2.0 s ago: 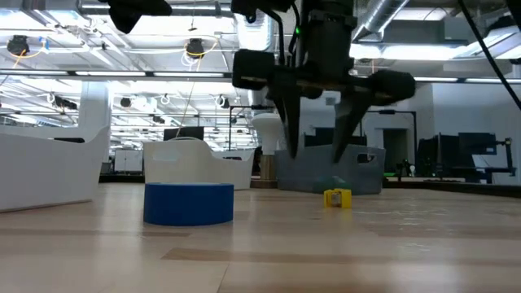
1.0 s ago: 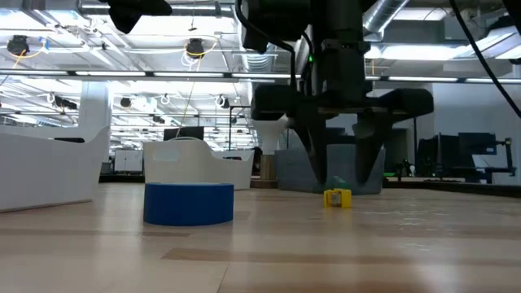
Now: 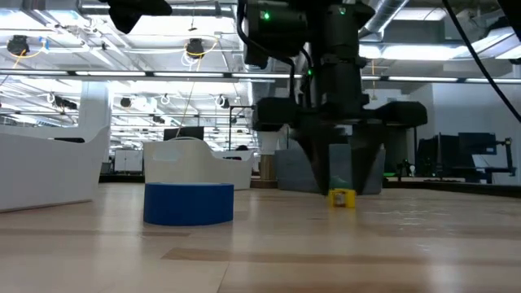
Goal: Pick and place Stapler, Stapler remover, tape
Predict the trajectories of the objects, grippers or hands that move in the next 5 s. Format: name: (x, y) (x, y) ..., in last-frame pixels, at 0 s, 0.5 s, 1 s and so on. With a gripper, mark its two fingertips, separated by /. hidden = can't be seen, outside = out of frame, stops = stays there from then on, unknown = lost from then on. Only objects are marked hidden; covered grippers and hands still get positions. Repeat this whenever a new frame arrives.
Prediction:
yellow staple remover: (342, 199) (340, 199) (337, 188) (329, 163) (319, 140) (312, 133) (309, 135) hidden hidden hidden hidden
robot's right gripper: (325, 192)/(353, 192) (334, 200)/(351, 200) (336, 196)/(347, 196) (330, 162)/(339, 161) (314, 130)/(320, 129) (311, 135)/(316, 134) (308, 136)/(313, 135) (305, 136)/(317, 134) (306, 128)/(315, 129) (232, 90)/(245, 101) (241, 90)/(263, 102)

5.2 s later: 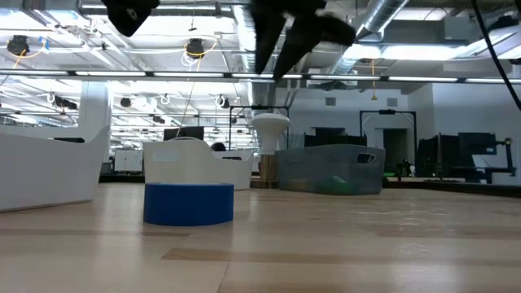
blue tape roll: (189, 204) (189, 204) (189, 204) (189, 204) (188, 204) (197, 181) (206, 149) (211, 129) (206, 149) (208, 155) (208, 156)
robot's left gripper: (159, 3)/(159, 3) (208, 48)/(208, 48) (197, 111)/(197, 111) (197, 161)/(199, 153) (187, 208)/(187, 203) (201, 197)/(201, 197) (246, 92)/(247, 91) (205, 135)/(206, 135) (200, 153)/(202, 153) (200, 153)/(208, 152) (227, 102)/(233, 97)
robot's right gripper: (257, 79)/(273, 85) (334, 25)/(334, 25) (388, 26)/(388, 26) (410, 38)/(410, 38) (414, 39)/(414, 39) (413, 40)/(413, 40) (413, 39)/(413, 39) (413, 39)/(413, 39) (413, 39)/(413, 39) (413, 39)/(413, 39) (417, 35)/(417, 35)

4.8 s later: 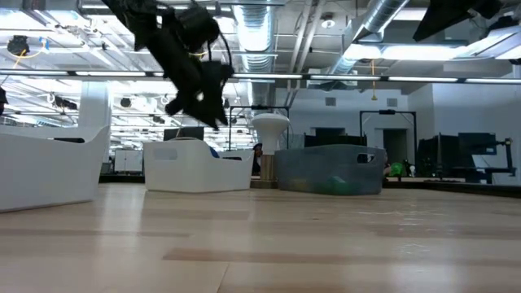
robot's left gripper: (218, 133)/(226, 129) (228, 52)/(229, 48) outside outside outside outside outside outside outside (125, 0)/(125, 0) (127, 25)/(127, 25)
robot's right gripper: (414, 38)/(414, 38) (414, 17)/(414, 17) outside outside outside outside outside outside outside (423, 16)/(423, 16) (414, 51)/(414, 51)

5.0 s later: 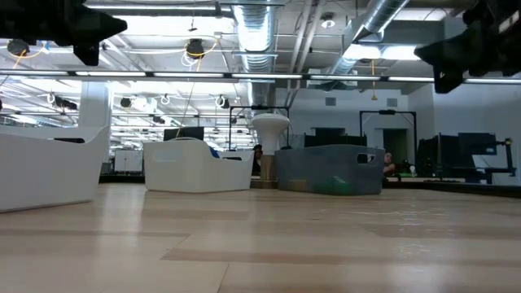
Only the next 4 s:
robot's left gripper: (127, 25)/(127, 25) (126, 52)/(126, 52) (135, 69)/(135, 69) (134, 68)/(134, 67) (136, 82)/(136, 82) (136, 93)/(136, 93) stops
robot's right gripper: (414, 51)/(414, 51) (416, 67)/(416, 67) stops

